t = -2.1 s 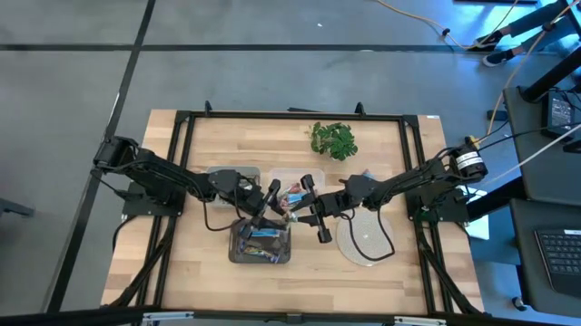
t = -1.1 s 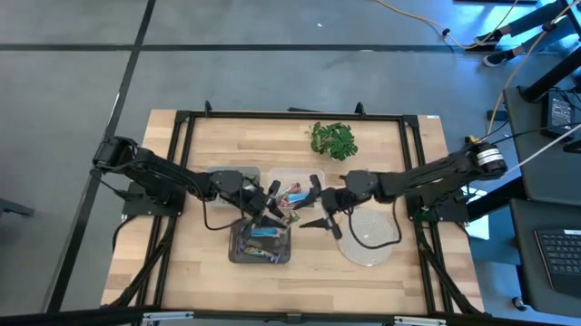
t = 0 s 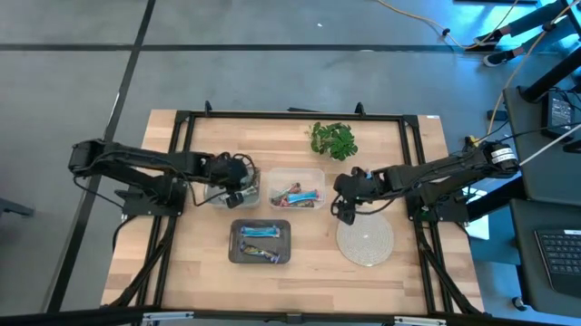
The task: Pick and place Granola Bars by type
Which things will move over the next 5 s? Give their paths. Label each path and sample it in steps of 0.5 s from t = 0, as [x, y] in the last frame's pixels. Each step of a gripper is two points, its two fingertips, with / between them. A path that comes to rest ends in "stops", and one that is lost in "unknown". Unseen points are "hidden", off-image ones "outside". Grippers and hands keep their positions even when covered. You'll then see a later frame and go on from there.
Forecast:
blue granola bar: [377, 183] [377, 183] [377, 183] [377, 183] [376, 183] [361, 181] [329, 175] [308, 177] [302, 185] stops
robot's left gripper: [244, 181]/[245, 184] [242, 183]/[243, 186] [242, 186]/[243, 190] [239, 187]/[241, 194] [247, 180]/[249, 189] [256, 182]/[257, 191] [258, 184]/[258, 194] [251, 181]/[251, 191] [244, 181]/[244, 191] [238, 177]/[238, 187] [227, 172]/[227, 182]
robot's right gripper: [333, 205]/[337, 192] [350, 197]/[357, 186] [371, 187]/[379, 178] [374, 190]/[382, 182] [374, 191]/[380, 186] [366, 189]/[369, 186] [328, 179]/[330, 175] [308, 185]/[310, 181] [306, 190]/[307, 186] [312, 193]/[314, 182] [337, 193]/[341, 181]

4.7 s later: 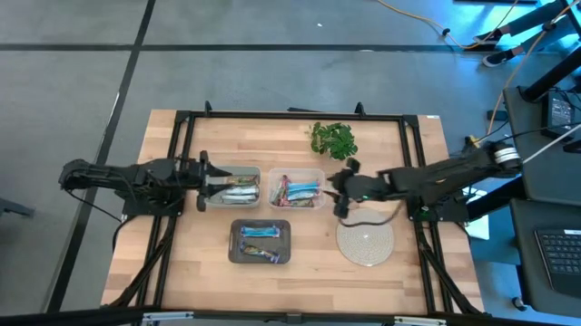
robot's right gripper: [322, 192]/[326, 181] [343, 190]/[346, 179] [355, 186]/[357, 175] [363, 184]/[365, 173] stops

